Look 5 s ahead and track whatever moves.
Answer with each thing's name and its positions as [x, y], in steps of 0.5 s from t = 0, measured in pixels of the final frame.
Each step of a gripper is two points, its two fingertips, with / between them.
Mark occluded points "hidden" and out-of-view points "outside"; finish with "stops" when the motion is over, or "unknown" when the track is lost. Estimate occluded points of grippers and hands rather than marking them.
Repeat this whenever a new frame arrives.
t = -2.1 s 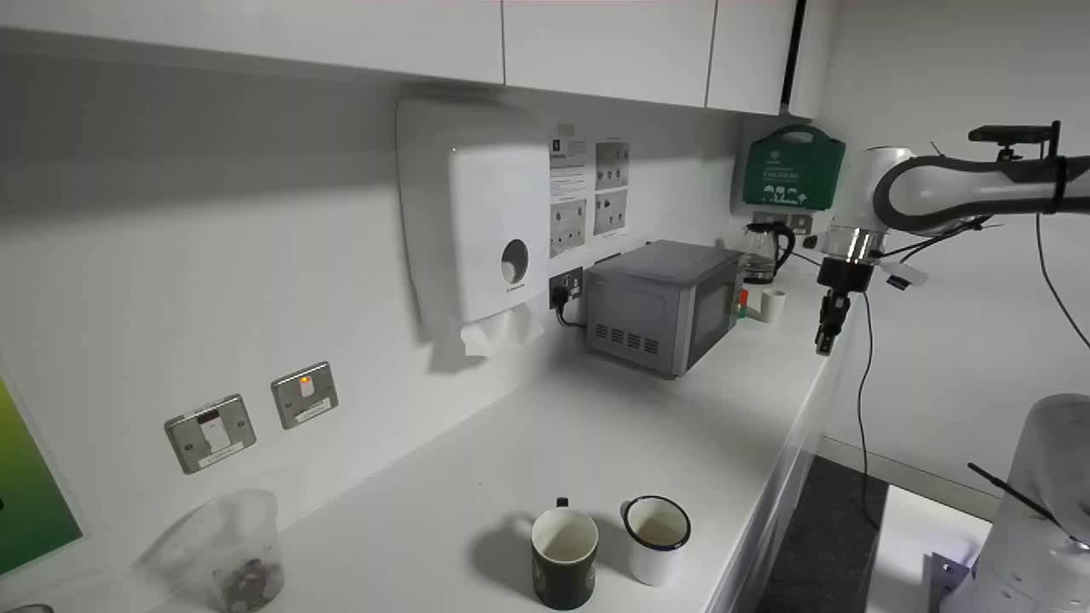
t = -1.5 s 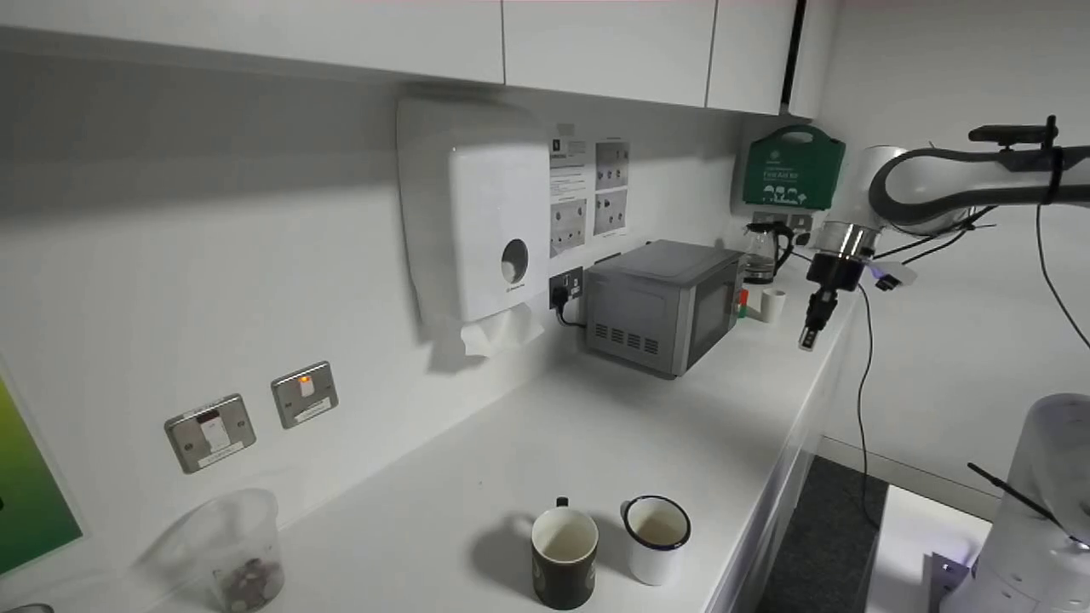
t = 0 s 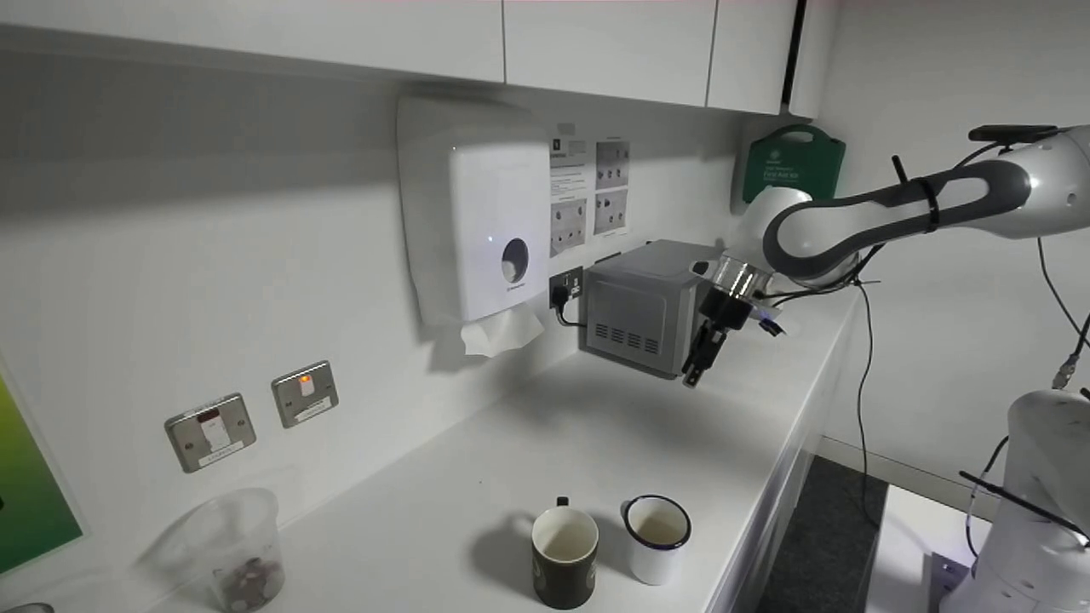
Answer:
gripper: [685, 374]/[686, 387] [681, 372]/[682, 384] [658, 358]/[658, 365] [637, 361]/[640, 368] [614, 334]/[614, 342] [597, 319]/[590, 327] [579, 321]/[571, 328] [572, 322]/[564, 330] [573, 324]/[564, 331] [568, 316]/[560, 323] [556, 325]/[547, 333]

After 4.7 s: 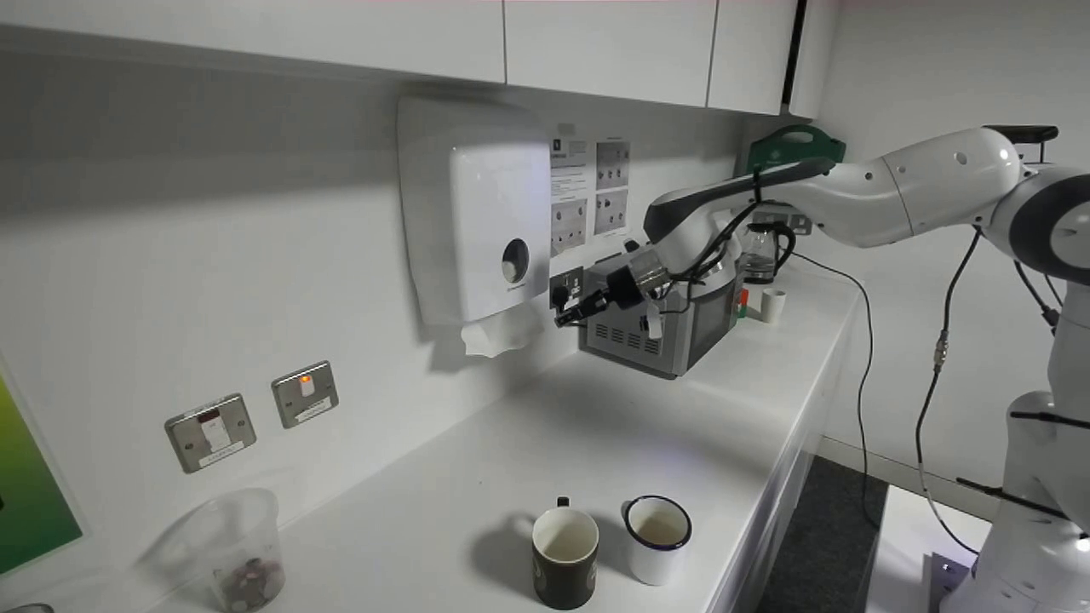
white paper towel: [502, 327] [502, 327] [502, 327] [502, 327] [504, 326] [508, 324] [514, 328] [529, 335] [555, 345] [572, 358] [590, 370]
gripper: [565, 317]/[557, 325] [552, 328]/[542, 336] [541, 321]/[531, 329] [537, 324]/[527, 332] [532, 332]/[527, 335] [532, 332]/[532, 332] [544, 330]/[544, 330] [565, 330]/[565, 330] [589, 333]/[589, 333] [613, 349]/[613, 349] [633, 363]/[633, 363]

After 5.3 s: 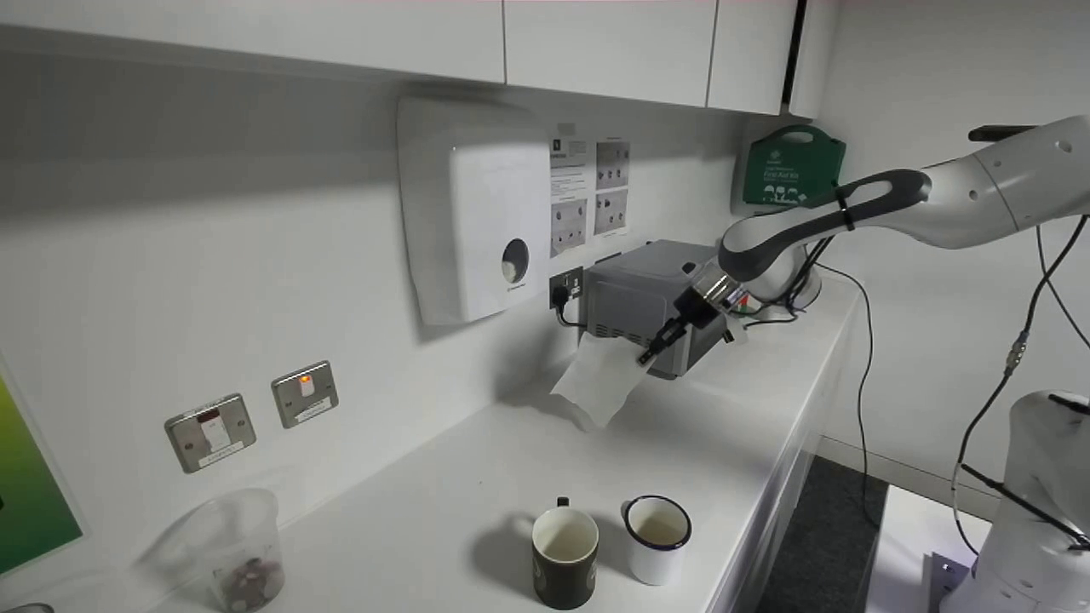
white paper towel: [601, 378] [611, 382] [620, 385] [627, 387] [621, 383] [609, 381] [599, 385] [589, 388] stops
gripper: [639, 364]/[639, 364] [649, 367]/[649, 367] [655, 373]/[655, 373] [660, 372]/[660, 372] [645, 362]/[645, 362] [634, 354]/[634, 354] [621, 361]/[621, 361] [610, 367]/[610, 366] stops

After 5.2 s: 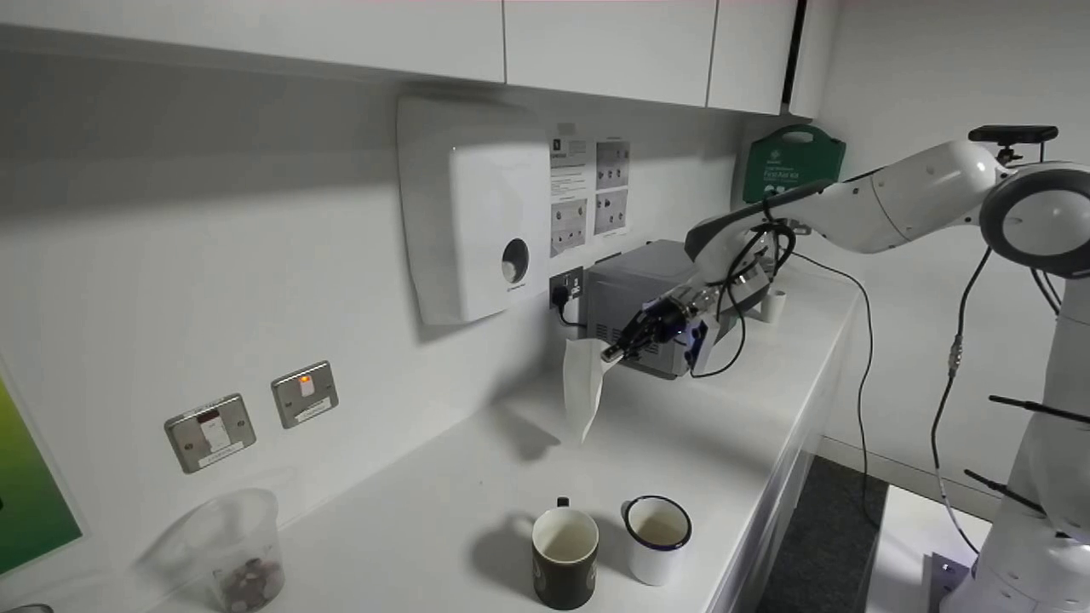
white paper towel: [584, 385] [570, 401] [571, 405] [576, 404] [586, 408] [598, 415] [609, 421] [613, 424] stops
gripper: [604, 363]/[604, 363] [594, 376]/[594, 376] [595, 382]/[595, 381] [601, 381]/[601, 381] [610, 386]/[610, 386] [627, 393]/[628, 393] [644, 398]/[644, 398] [650, 401]/[650, 400] [656, 409]/[656, 409] stops

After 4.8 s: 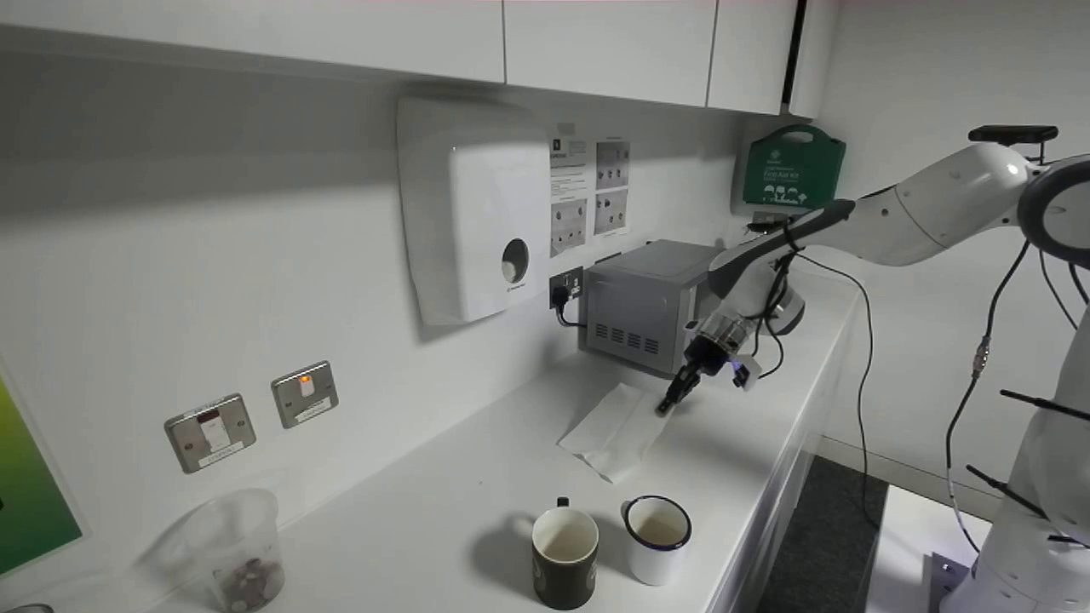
white paper towel: [615, 433] [616, 429] [619, 430] [626, 434] [632, 436] [636, 437] stops
gripper: [659, 417]/[659, 417] [661, 416]/[661, 416] [665, 417]/[665, 417] [672, 423]/[671, 423] [679, 425]/[677, 426] [686, 420]/[678, 422] [689, 414]/[679, 418] [693, 406]/[682, 412] stops

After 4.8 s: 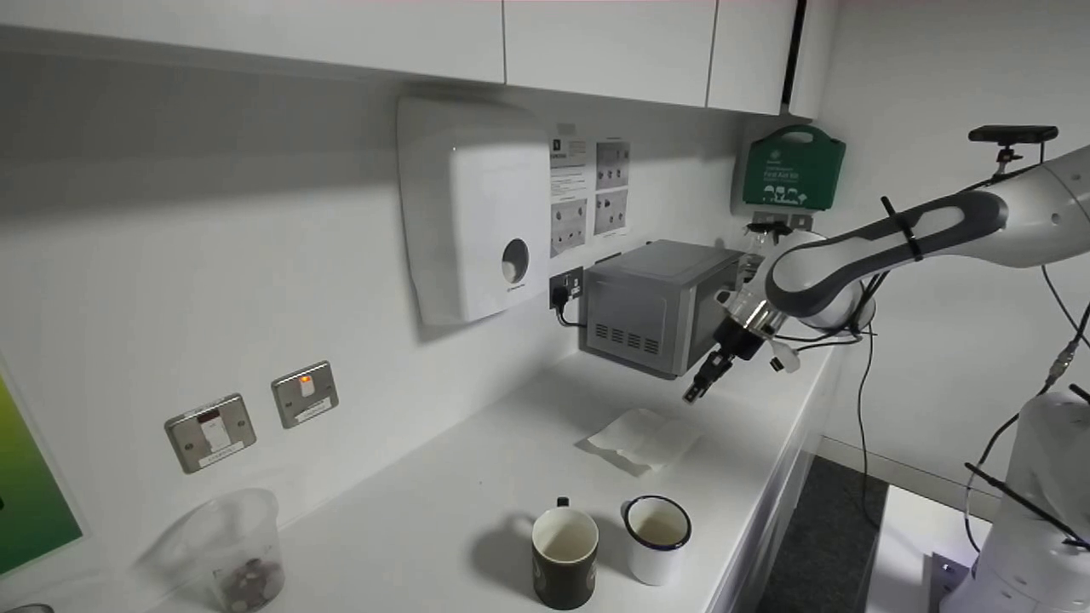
gripper: [695, 395]/[685, 402] [686, 403]/[677, 412] [679, 406]/[672, 422] [680, 397]/[676, 424] [687, 395]/[688, 426] [693, 411]/[700, 443] [682, 418]/[690, 450] [659, 434]/[663, 466] [644, 448]/[647, 482] [642, 454]/[646, 489] [645, 454]/[655, 490]

